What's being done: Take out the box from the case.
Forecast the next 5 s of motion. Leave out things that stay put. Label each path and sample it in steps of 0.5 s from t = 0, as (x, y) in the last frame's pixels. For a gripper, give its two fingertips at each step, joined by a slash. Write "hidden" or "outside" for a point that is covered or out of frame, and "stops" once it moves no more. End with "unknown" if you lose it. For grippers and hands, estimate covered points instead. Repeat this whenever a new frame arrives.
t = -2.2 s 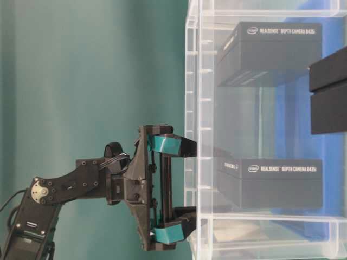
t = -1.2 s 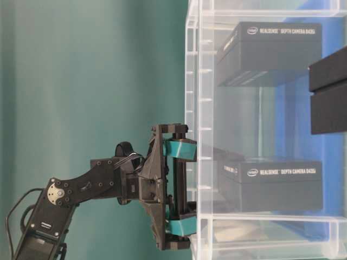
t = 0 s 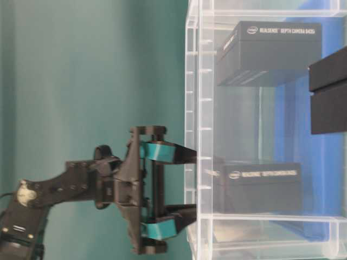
black RealSense camera box: (250, 186) (183, 185) (150, 190) (117, 195) (97, 198) (97, 198) (99, 200) (95, 218) (84, 242) (96, 245) (108, 248)
left gripper: (224, 160)/(224, 206) (156, 157)/(155, 206) (128, 162)/(126, 211) (99, 167)/(97, 216) (82, 170)/(80, 219) (82, 170)/(80, 219) (84, 170)/(82, 221) (74, 184)/(71, 240) (47, 220)/(44, 259) (54, 231)/(51, 259) (61, 241)/(58, 259)

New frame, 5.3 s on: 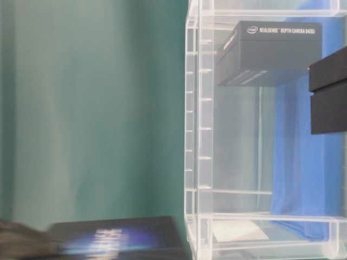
black RealSense camera box: (115, 250) (272, 256) (316, 251) (327, 247) stops
left gripper: (65, 248)/(62, 259) (238, 258)/(234, 259) (316, 256)/(313, 259) (346, 248)/(346, 259) (346, 246)/(346, 259) (283, 236)/(279, 259) (199, 243)/(194, 259) (115, 256)/(110, 259) outside outside outside

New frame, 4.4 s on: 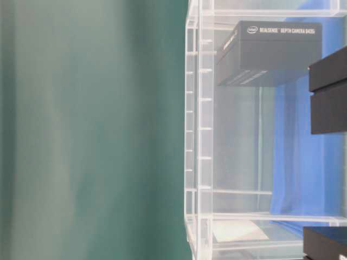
right gripper: outside outside outside outside outside outside (167, 70)/(170, 22) (171, 81)/(172, 32) stops

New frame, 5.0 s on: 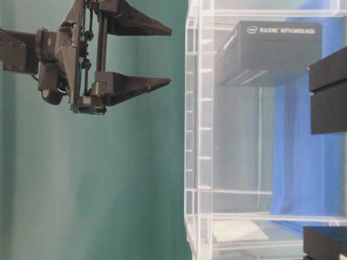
black RealSense camera box: (269, 54) (269, 54) (269, 54) (269, 54) (269, 54) (269, 54) (268, 54) (267, 58) (247, 52) (194, 45) (157, 40)
right gripper: (171, 81)/(172, 32) (188, 82)/(188, 34) (204, 83)/(204, 35) (221, 84)/(220, 36) (242, 85)/(241, 36) (247, 83)/(246, 38) (247, 81)/(246, 40) (246, 85)/(246, 44) (224, 82)/(224, 40) (169, 73)/(171, 31) (133, 69)/(135, 27)

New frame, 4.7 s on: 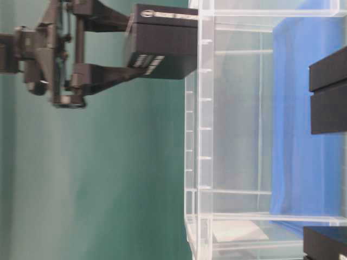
black RealSense camera box: (172, 42) (147, 38) (133, 36) (133, 36) (132, 35) (128, 27) (112, 15) (117, 8) (140, 6) (225, 3) (317, 2)
right gripper: (146, 70)/(149, 28) (125, 69)/(127, 26) (112, 68)/(114, 25) (112, 68)/(113, 26) (111, 67)/(113, 25) (104, 59)/(106, 12) (85, 30)/(87, 2) (90, 11)/(93, 0) (113, 4)/(116, 0) (199, 0)/(202, 0) (313, 0)/(315, 0)

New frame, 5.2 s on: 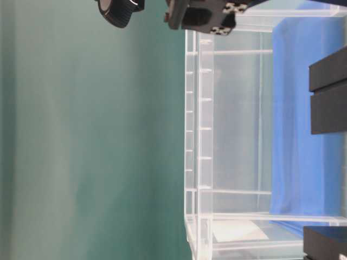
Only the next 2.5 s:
right gripper: (342, 0)/(342, 0) (331, 0)/(331, 0) (254, 0)/(255, 0) (174, 0)/(176, 0) (131, 0)/(133, 0) outside

